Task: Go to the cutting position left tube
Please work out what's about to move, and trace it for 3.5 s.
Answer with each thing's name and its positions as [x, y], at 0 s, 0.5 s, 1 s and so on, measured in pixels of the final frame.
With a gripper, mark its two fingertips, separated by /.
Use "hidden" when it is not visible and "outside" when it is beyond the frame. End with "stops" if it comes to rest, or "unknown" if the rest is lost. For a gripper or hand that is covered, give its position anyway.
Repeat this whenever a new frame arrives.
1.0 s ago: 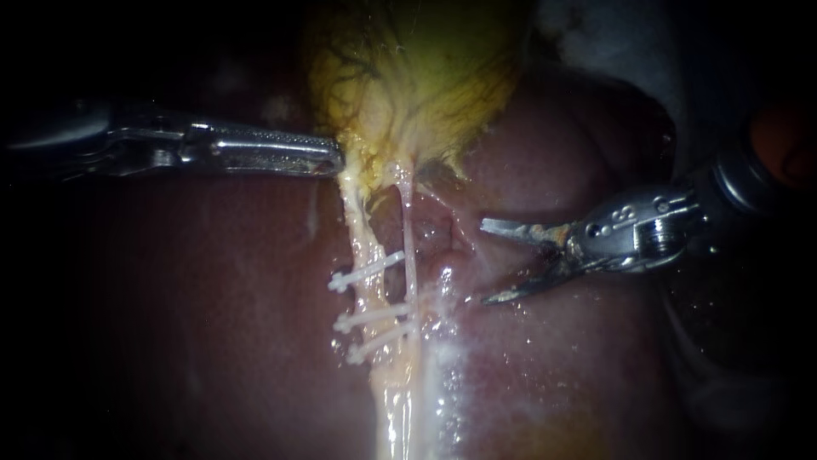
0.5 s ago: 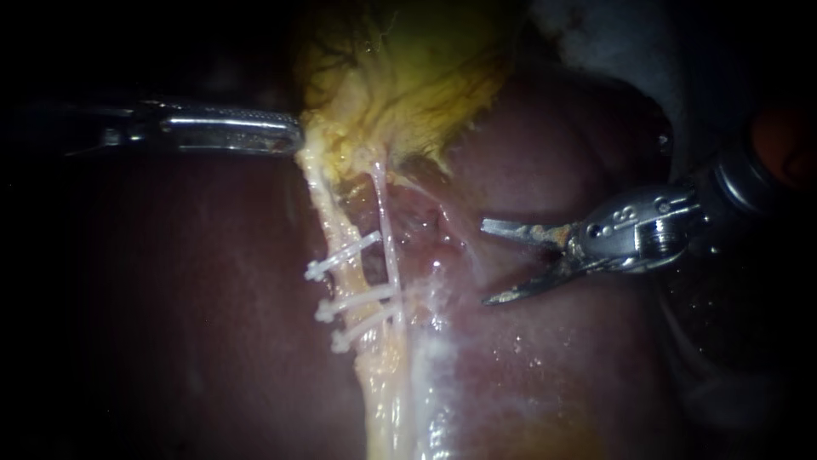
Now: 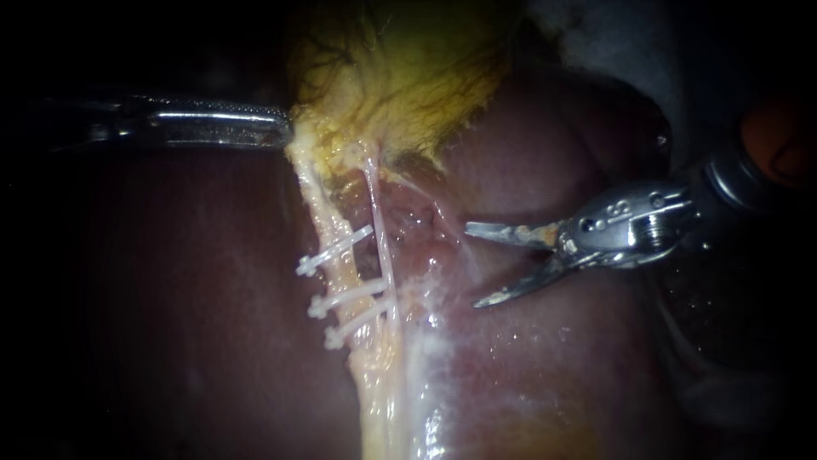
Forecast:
right gripper: [465, 227]/[474, 305] [416, 235]/[429, 302] [390, 244]/[402, 306] [369, 253]/[379, 310] [353, 258]/[363, 311] [328, 266]/[330, 316] [297, 276]/[303, 323] [268, 287]/[288, 331]

